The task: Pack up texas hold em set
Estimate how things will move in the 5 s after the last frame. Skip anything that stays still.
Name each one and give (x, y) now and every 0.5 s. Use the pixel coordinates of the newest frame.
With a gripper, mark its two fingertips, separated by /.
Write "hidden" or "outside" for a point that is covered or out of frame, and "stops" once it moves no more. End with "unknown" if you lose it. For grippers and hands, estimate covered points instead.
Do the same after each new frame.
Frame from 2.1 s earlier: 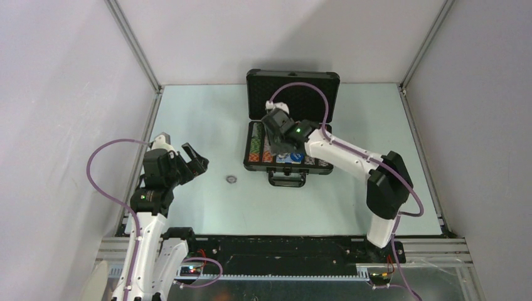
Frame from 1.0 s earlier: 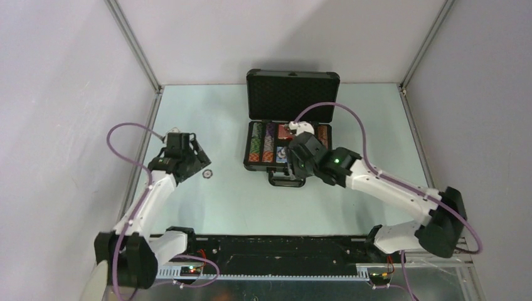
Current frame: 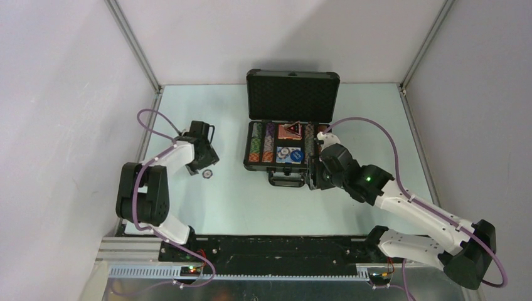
purple and white poker chip: (207, 174) (207, 174) (207, 174) hidden hidden hidden hidden (242, 185) (260, 203) (273, 216) (273, 216)
robot's left gripper: (198, 171)/(212, 164) (200, 172)/(213, 165) (184, 148)/(201, 138) (153, 160)/(174, 148) stops
robot's right gripper: (306, 180)/(317, 178) (305, 180)/(317, 178) (284, 182)/(297, 178) (206, 177)/(219, 168) (203, 177)/(212, 167) (197, 175)/(206, 163) (206, 174)/(211, 167) (235, 181)/(239, 178) (255, 202)/(259, 199) (266, 211)/(277, 205) (269, 217)/(282, 210)

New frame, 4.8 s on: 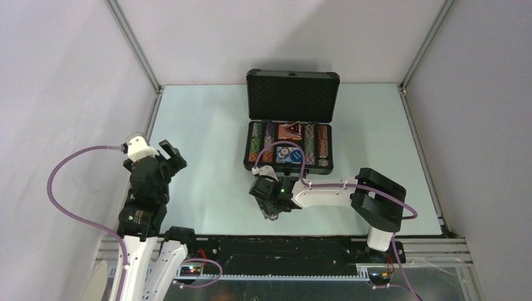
robot's right gripper: (268, 212)/(281, 205) (270, 221)/(282, 214) (269, 221)/(281, 213) (268, 219)/(278, 213) (271, 211)/(279, 206) (272, 210)/(285, 202) (272, 214)/(283, 207) (272, 212)/(283, 206) (274, 211)/(282, 206) (280, 194)/(288, 190) (275, 149)/(285, 146)

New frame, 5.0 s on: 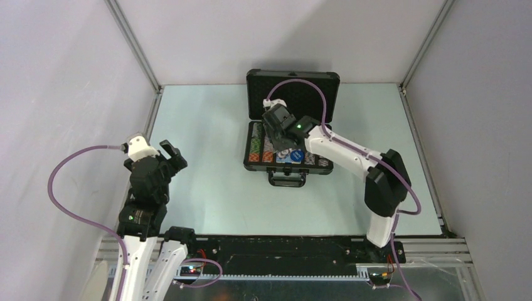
purple and white poker chip: hidden hidden (274, 147) (282, 149) stops
robot's right gripper: (275, 147)/(285, 143) (279, 147)/(288, 144) (278, 148)/(291, 143) (280, 146)/(294, 141) (280, 148)/(292, 144) (282, 147)/(289, 144) (282, 145)/(292, 142) (279, 144)/(290, 141) (282, 143)/(290, 141) (283, 142)/(290, 140) (284, 137)/(291, 134)

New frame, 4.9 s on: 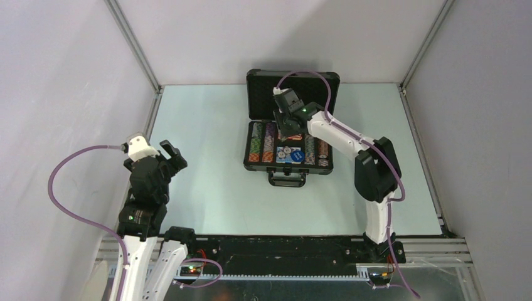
purple and white poker chip: (287, 150) (264, 154) (263, 154) (263, 154) (263, 154) (263, 154) (263, 154) (263, 154) (263, 154) hidden hidden
robot's right gripper: (283, 135)/(291, 133) (286, 147)/(295, 144) (277, 141)/(287, 139) (264, 148)/(273, 149) (262, 153)/(270, 154) (263, 155)/(270, 156) (263, 154)/(268, 155) (261, 153)/(266, 154) (263, 154)/(263, 154) (270, 149)/(270, 149) (318, 146)/(318, 146)

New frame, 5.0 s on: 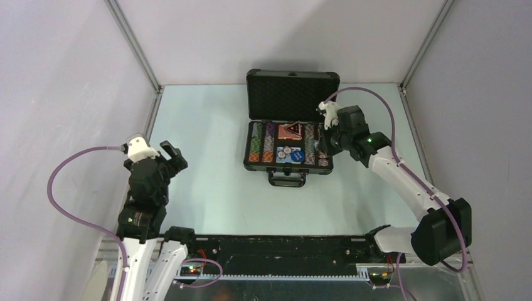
robot's right gripper: (318, 147)/(318, 147) (323, 156)/(323, 156) (313, 165)/(313, 165) (319, 163)/(319, 163) (326, 166)/(326, 166) (331, 161)/(331, 161) (328, 161)/(328, 161) (326, 163)/(327, 159) (323, 160)/(326, 150) (300, 154)/(304, 145) (278, 153)/(283, 142)

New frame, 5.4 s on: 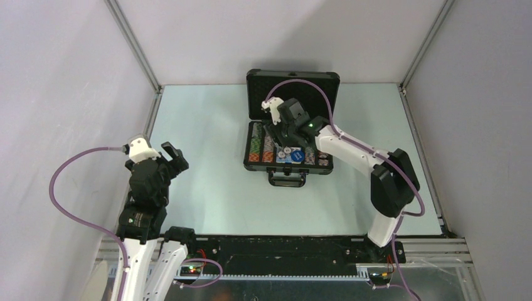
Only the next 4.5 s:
robot's right gripper: (275, 144)/(285, 136) (275, 157)/(293, 147) (274, 159)/(289, 150) (277, 157)/(289, 150) (279, 155)/(285, 151) (277, 157)/(287, 150) (273, 155)/(289, 145) (274, 156)/(289, 147) (275, 159)/(286, 151) (274, 159)/(283, 153)

